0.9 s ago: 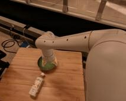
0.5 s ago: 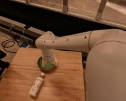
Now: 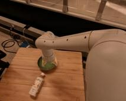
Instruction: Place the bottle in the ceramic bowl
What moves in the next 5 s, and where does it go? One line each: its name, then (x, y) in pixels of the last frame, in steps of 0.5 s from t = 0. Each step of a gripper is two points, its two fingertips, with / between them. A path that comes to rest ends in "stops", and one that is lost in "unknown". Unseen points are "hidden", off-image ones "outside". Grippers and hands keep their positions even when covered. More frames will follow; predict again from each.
robot's right gripper: (45, 66)/(57, 65) (45, 66)/(57, 65) (45, 66)/(57, 65) (44, 66)/(57, 65) (44, 66)/(57, 65) (44, 66)/(57, 65) (33, 71)/(46, 68) (31, 77)/(43, 74) (32, 78)/(44, 75) (34, 80)/(46, 77) (33, 84)/(45, 81)

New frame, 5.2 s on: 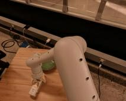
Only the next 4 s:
white labeled bottle: (37, 86) (38, 83) (40, 79) (43, 74) (46, 64) (42, 59) (40, 59) (41, 59) (47, 61)
robot's right gripper: (34, 84)/(45, 82) (38, 83)/(41, 83) (40, 80)/(41, 80) (45, 70)/(46, 70) (48, 59)/(48, 59) (41, 55)/(43, 55) (38, 55)/(45, 54) (35, 56)/(48, 54) (35, 56)/(48, 54)

